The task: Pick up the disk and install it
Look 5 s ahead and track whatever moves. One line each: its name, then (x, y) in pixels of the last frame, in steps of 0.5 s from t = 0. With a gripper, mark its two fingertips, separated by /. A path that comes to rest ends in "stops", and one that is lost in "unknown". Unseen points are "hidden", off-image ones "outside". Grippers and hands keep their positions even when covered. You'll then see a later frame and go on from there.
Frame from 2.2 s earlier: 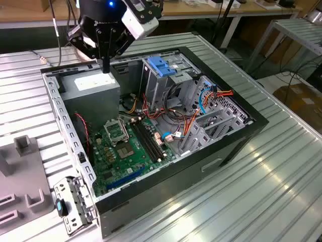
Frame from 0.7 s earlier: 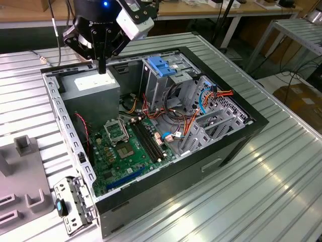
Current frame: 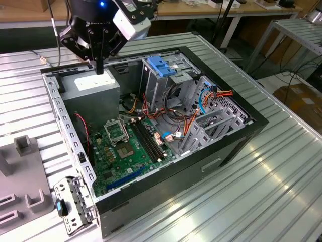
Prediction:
gripper: (101, 74)/(101, 74) (99, 74)/(99, 75) (98, 75)/(97, 75) (96, 75)/(95, 75) (94, 76)/(93, 76) (92, 76)/(92, 76) (89, 77)/(89, 77) (87, 77)/(87, 77) (85, 77)/(85, 77) (84, 78)/(84, 78) (82, 78)/(82, 78)

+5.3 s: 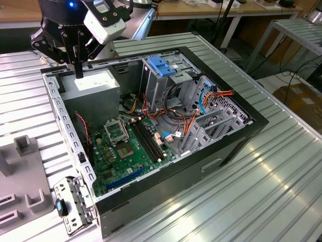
gripper: (81, 78)/(81, 78) (79, 79)/(79, 79) (78, 79)/(77, 79) (75, 80)/(75, 80) (73, 80)/(73, 80) (71, 81)/(71, 81) (69, 81)/(68, 81) (66, 82)/(66, 82) (64, 82)/(63, 82) (61, 83)/(61, 83) (58, 83)/(58, 83)

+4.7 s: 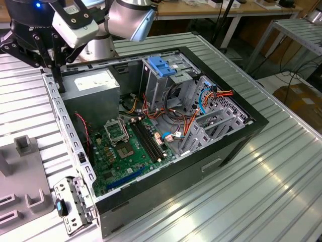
gripper: (60, 83)/(60, 83) (57, 83)/(57, 83) (55, 84)/(55, 84) (52, 84)/(52, 85) (50, 85)/(49, 85) (47, 86)/(47, 86) (44, 86)/(44, 86) (40, 87)/(40, 87) (36, 88)/(36, 88) (33, 89)/(32, 89) (28, 90)/(28, 90)

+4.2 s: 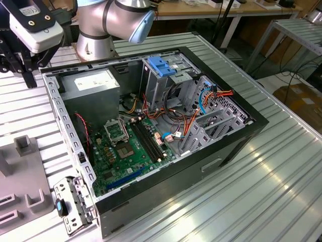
gripper: (35, 88)/(34, 88) (31, 89)/(31, 89) (27, 90)/(27, 90) (23, 91)/(23, 91) (19, 92)/(18, 92) (14, 93)/(14, 93) (10, 94)/(9, 94) (5, 95)/(4, 95) (0, 96)/outside outside outside

